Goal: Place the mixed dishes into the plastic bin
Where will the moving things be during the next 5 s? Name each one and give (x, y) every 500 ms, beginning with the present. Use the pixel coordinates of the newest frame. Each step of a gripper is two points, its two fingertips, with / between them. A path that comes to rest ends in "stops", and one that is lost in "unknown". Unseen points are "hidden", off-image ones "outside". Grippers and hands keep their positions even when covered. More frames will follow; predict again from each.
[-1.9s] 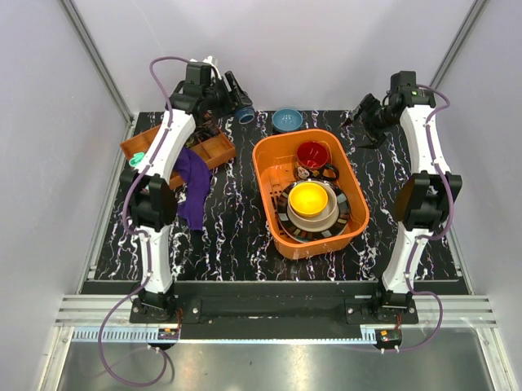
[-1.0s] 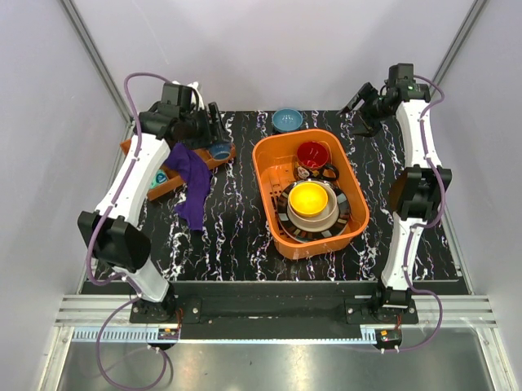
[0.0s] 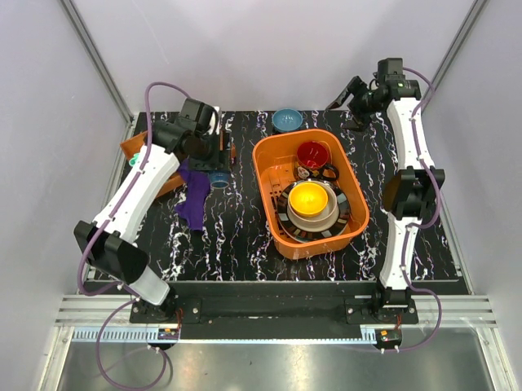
small blue mug: (219, 177) (236, 179) hidden hidden hidden hidden hidden hidden hidden hidden hidden
robot's left gripper: (209, 170)/(231, 170) (230, 165)/(251, 173) (250, 178)/(269, 193) (272, 188)/(287, 209) (280, 173)/(295, 195) (293, 182)/(307, 206) (297, 185)/(310, 209) (301, 184)/(314, 208) stops
robot's right gripper: (327, 110)/(341, 127) (323, 105)/(337, 123) (325, 117)/(338, 134) (324, 153)/(334, 169) (325, 178)/(338, 194) (324, 182)/(335, 197) (321, 185)/(331, 199) (320, 191)/(326, 200) (319, 195)/(322, 199) (320, 197)/(320, 197) (318, 195)/(318, 195)

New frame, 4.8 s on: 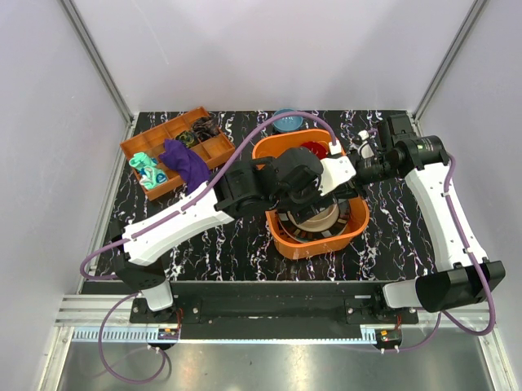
small blue mug: hidden hidden hidden hidden hidden hidden (310, 186) (312, 169) (321, 154) (323, 146) (323, 144)
robot's left gripper: (301, 182)/(314, 206) (301, 181)/(314, 205) (300, 177)/(316, 203) (300, 174)/(317, 202) (294, 172)/(312, 200) (288, 169)/(307, 197) (280, 160)/(302, 189) (246, 141)/(278, 167) (218, 135)/(254, 154) stops
robot's right gripper: (319, 195)/(319, 195) (318, 194)/(318, 194) (318, 194)/(318, 194) (317, 192)/(317, 192) (317, 191)/(317, 191) (317, 190)/(317, 190) (318, 190)/(318, 190) (322, 173)/(322, 173) (337, 153)/(337, 153) (337, 145)/(337, 145) (335, 145)/(335, 145)

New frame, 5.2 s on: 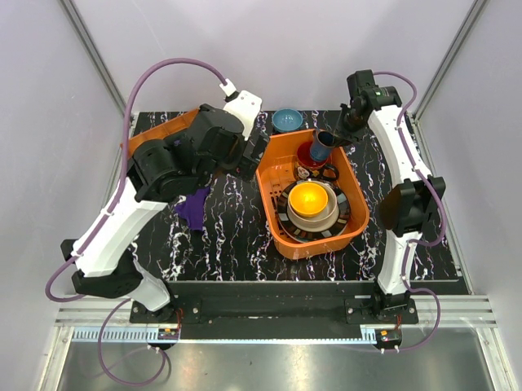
small blue mug: (322, 145) (322, 147) (319, 150) (316, 153) (317, 156) (316, 156) (316, 158) stops
robot's left gripper: (216, 139)/(252, 158) (215, 143)/(251, 160) (214, 146)/(250, 162) (212, 146)/(248, 162) (212, 147)/(248, 164) (211, 148)/(247, 165) (208, 149)/(243, 166) (206, 149)/(242, 165) (205, 148)/(241, 165) (205, 148)/(241, 165) (206, 141)/(242, 155)
robot's right gripper: (335, 146)/(335, 146) (335, 147)/(335, 147) (328, 152)/(328, 152) (329, 152)/(329, 152) (330, 157)/(330, 157) (328, 158)/(328, 158) (326, 160)/(326, 160) (325, 162)/(325, 162) (323, 163)/(326, 163) (320, 152)/(327, 152) (316, 138)/(331, 139)

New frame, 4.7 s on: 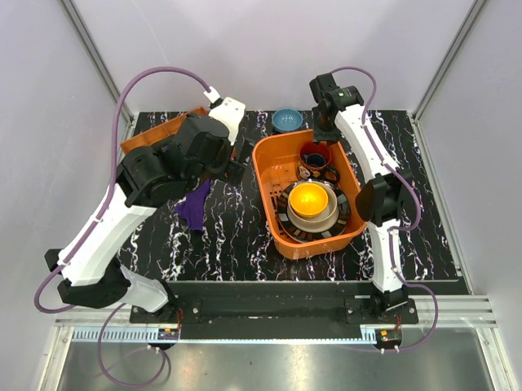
robot's left gripper: (205, 147)/(240, 163) (211, 134)/(246, 148) (224, 116)/(258, 125) (216, 101)/(248, 103) (211, 100)/(242, 100) (205, 111)/(235, 109) (204, 115)/(234, 113) (208, 114)/(237, 111) (210, 114)/(239, 110) (217, 113)/(245, 108) (219, 113)/(246, 108)
robot's right gripper: (319, 145)/(327, 145) (315, 135)/(332, 137) (315, 113)/(334, 118) (314, 104)/(332, 110) (303, 106)/(319, 114) (303, 100)/(318, 111) (305, 116)/(319, 127) (345, 106)/(359, 120) (345, 128)/(361, 142) (363, 126)/(383, 142) (369, 153)/(390, 169)

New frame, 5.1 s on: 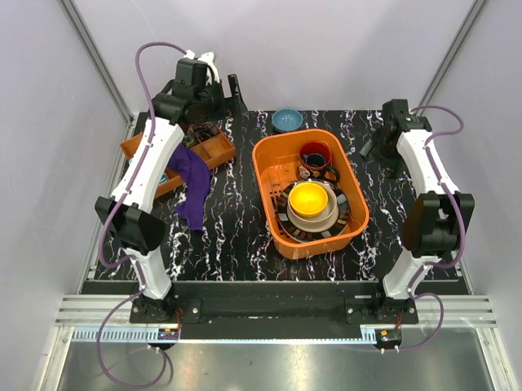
small blue mug: (316, 161) (316, 161) (298, 165) (279, 169) (267, 172) stops
orange plastic bin: (310, 194) (310, 194) (293, 199) (276, 203) (264, 207) stops
robot's left gripper: (218, 114)/(245, 109) (216, 118)/(244, 113) (215, 118)/(242, 114) (215, 119)/(242, 114) (214, 119)/(242, 115) (211, 115)/(239, 112) (211, 126)/(239, 122) (207, 128)/(235, 124) (206, 134)/(234, 130) stops
robot's right gripper: (366, 162)/(387, 177) (354, 174)/(376, 186) (335, 172)/(359, 181) (320, 182)/(344, 187) (308, 181)/(333, 182) (300, 157)/(323, 160) (289, 133)/(308, 142) (286, 122)/(302, 134) (287, 119)/(301, 133) (294, 122)/(303, 134) (296, 127)/(300, 133)

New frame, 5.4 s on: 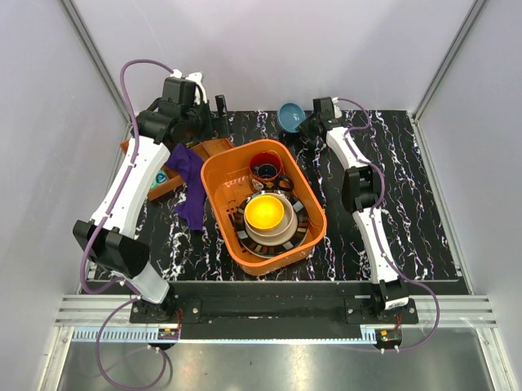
blue bowl: (291, 118) (306, 110) (318, 88) (316, 114) (306, 156) (291, 178) (280, 189) (272, 196) (266, 202) (264, 206) (265, 209)
robot's left gripper: (202, 135)/(231, 131) (203, 132)/(232, 127) (207, 119)/(236, 114) (208, 128)/(236, 120) (202, 135)/(231, 126) (201, 136)/(230, 127) (199, 137)/(228, 128) (198, 139)/(227, 130) (198, 140)/(227, 131) stops
robot's right gripper: (298, 131)/(298, 131) (310, 130)/(310, 130) (331, 92)/(332, 92) (331, 124)/(331, 124) (323, 169)/(323, 169) (311, 182)/(312, 182) (299, 189)/(300, 189) (290, 197)/(290, 197) (283, 201)/(283, 200) (281, 203)/(282, 203) (278, 207)/(286, 205)

